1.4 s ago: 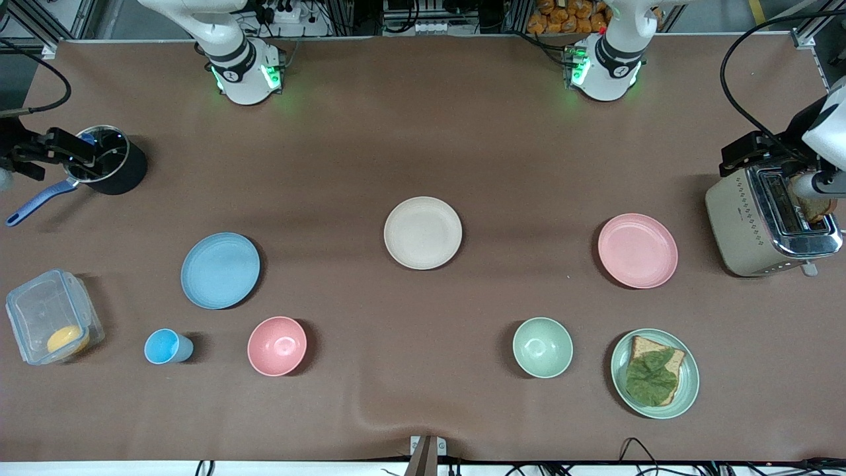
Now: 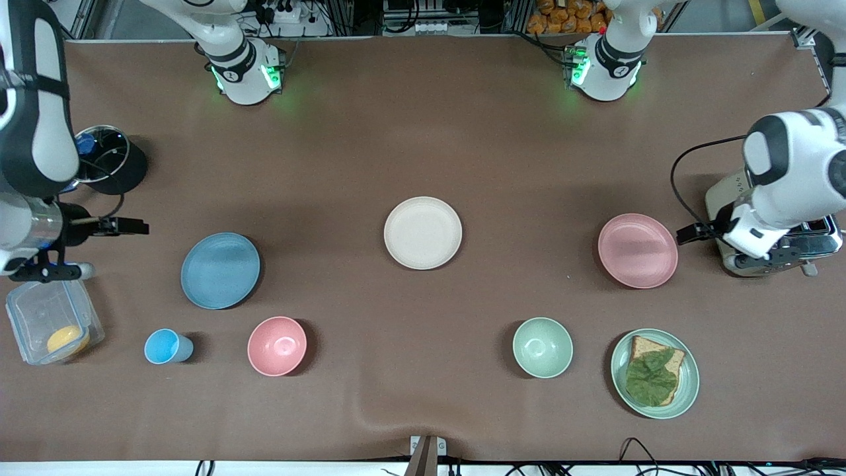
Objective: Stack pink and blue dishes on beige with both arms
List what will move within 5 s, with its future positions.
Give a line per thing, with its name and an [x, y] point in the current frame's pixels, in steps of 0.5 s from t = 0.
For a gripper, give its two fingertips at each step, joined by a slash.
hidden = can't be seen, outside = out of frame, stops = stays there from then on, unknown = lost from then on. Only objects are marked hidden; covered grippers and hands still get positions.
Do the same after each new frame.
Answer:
pink plate: [637, 250] [637, 250] [638, 250] [635, 249] [602, 245] [541, 234] [447, 219] [431, 225] [424, 227] stops
blue plate: [221, 270] [221, 270] [221, 270] [221, 270] [223, 271] [224, 270] [222, 267] [228, 266] [247, 265] [303, 261] [340, 251]
robot's left gripper: [681, 242]/[718, 236] [666, 246]/[698, 240] [662, 246]/[690, 242] [672, 247]/[676, 246] [657, 252]/[658, 252] [584, 232]/[586, 232] [479, 215]/[481, 216] [470, 224]/[471, 224] [461, 225]/[463, 225] [448, 229]/[458, 228] [482, 251]/[519, 246]
robot's right gripper: [105, 230]/[146, 229] [151, 237]/[185, 237] [163, 254]/[196, 254] [172, 261]/[203, 261] [184, 267]/[204, 268] [192, 270]/[194, 269] [183, 268]/[184, 268] [185, 266]/[187, 266] [207, 260]/[208, 260] [265, 253]/[266, 253] [301, 243]/[303, 243]

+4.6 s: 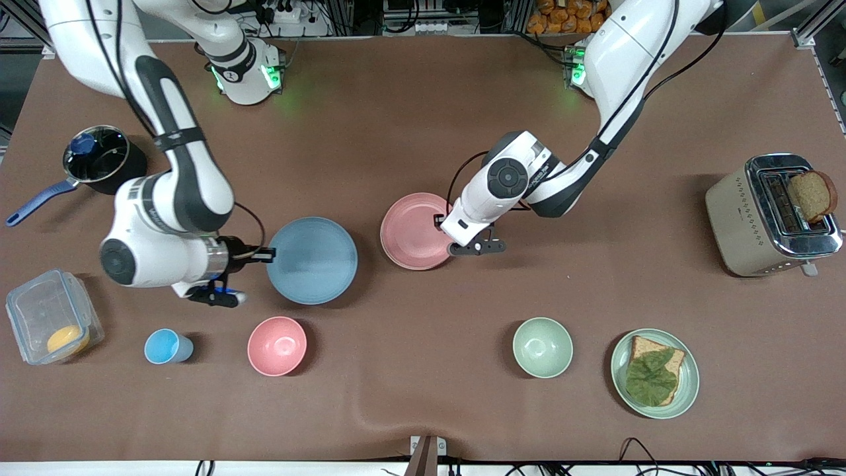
blue plate: [312, 260] [345, 250] [385, 233] [405, 231] [414, 230] stops
robot's left gripper: [445, 230]/[458, 229] [502, 251]/[541, 246] [634, 226]/[684, 220] [682, 198]/[738, 193] [710, 192]/[767, 186] [693, 184]/[747, 180] [701, 184]/[755, 180] [705, 184]/[760, 179] [705, 181]/[760, 177] [704, 179]/[759, 174] [704, 173]/[760, 169]
robot's right gripper: [273, 252]/[274, 252] [307, 240]/[308, 240] [347, 224]/[349, 225] [370, 220]/[372, 221] [378, 218]/[379, 218] [382, 216]/[384, 216] [378, 214]/[393, 217] [326, 226]/[358, 231] [189, 253]/[228, 248] [90, 202]/[141, 193] [66, 193]/[122, 186]

